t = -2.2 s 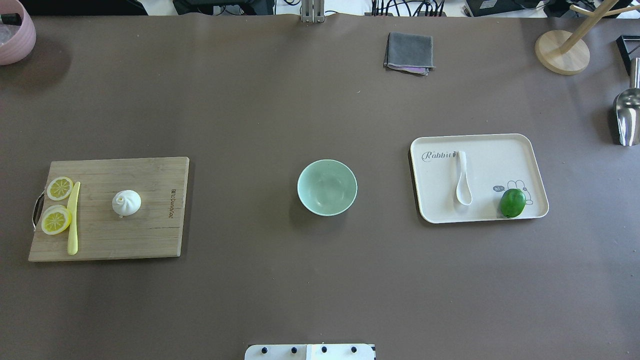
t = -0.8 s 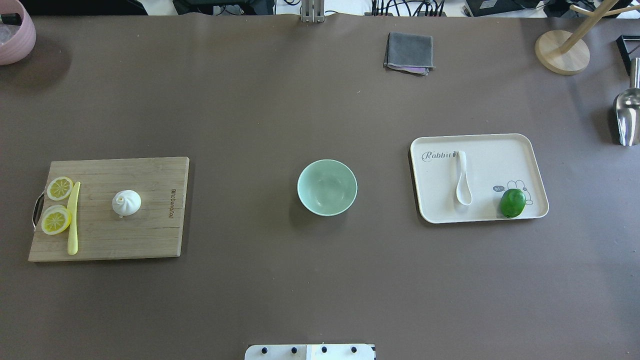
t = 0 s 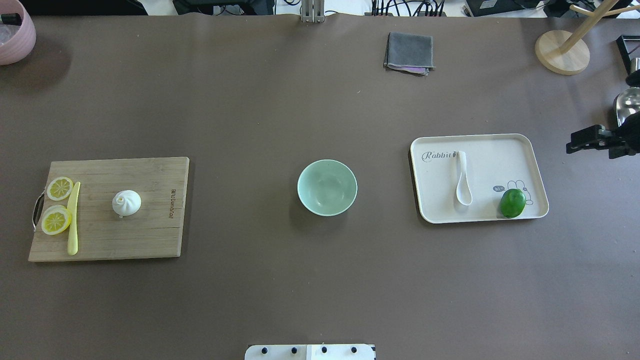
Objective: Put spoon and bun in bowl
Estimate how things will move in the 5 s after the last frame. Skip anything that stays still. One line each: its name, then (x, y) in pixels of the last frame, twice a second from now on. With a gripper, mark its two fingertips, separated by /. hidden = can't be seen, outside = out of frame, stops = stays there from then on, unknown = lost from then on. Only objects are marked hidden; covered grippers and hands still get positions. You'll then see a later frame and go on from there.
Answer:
white ceramic spoon: (463, 180) (463, 180) (463, 180) (463, 180) (463, 180) (464, 180) (459, 178) (414, 176) (370, 175) (329, 174) (332, 178)
robot's right gripper: (565, 150)/(605, 155) (481, 161)/(517, 165) (458, 169)/(488, 172) (455, 170)/(480, 173) (454, 169)/(473, 171) (456, 170)/(470, 171) (455, 168)/(462, 169) (428, 157)/(434, 159) (373, 162)/(378, 166) (337, 163)/(342, 167) (332, 155)/(349, 169)

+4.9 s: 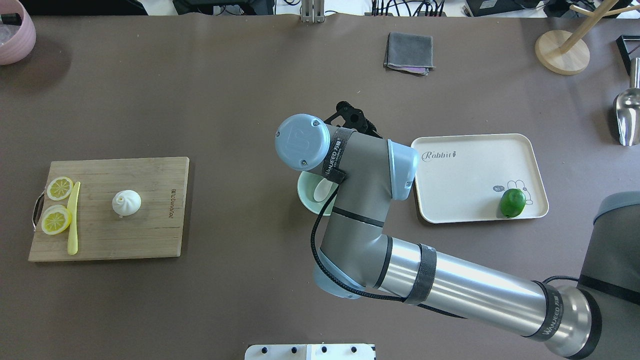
white steamed bun: (126, 203) (126, 203) (126, 203) (126, 203) (126, 203) (127, 202) (129, 202) (163, 189) (240, 170) (316, 182) (331, 175)
robot's left gripper: outside outside (62, 128)/(88, 137) (121, 163)/(149, 173) (105, 181)/(132, 198) (111, 189)/(137, 207) (122, 196)/(140, 209) (158, 189)/(162, 192) (242, 167)/(246, 169) (321, 182)/(327, 185) (329, 170)/(353, 182)
robot's right gripper: (334, 159)/(345, 168) (348, 148)/(382, 168) (429, 125)/(472, 134) (538, 104)/(582, 103) (596, 110)/(638, 105) (608, 113)/outside (609, 113)/outside (610, 114)/outside (634, 135)/outside outside outside

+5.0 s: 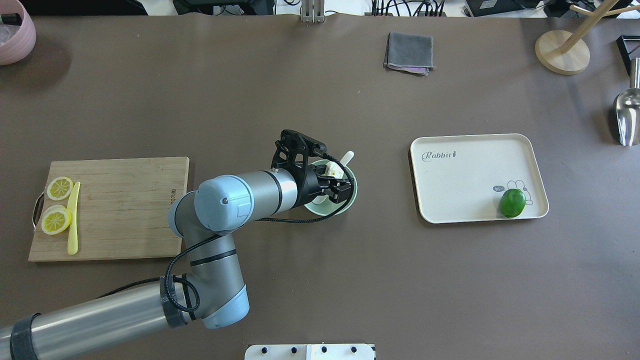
white steamed bun: (331, 175) (318, 197) stops
robot's left gripper: (329, 170)/(353, 182) (318, 169)/(350, 184) (281, 144)/(314, 158) (158, 106)/(186, 124) (9, 89)/(34, 111) outside outside outside stops

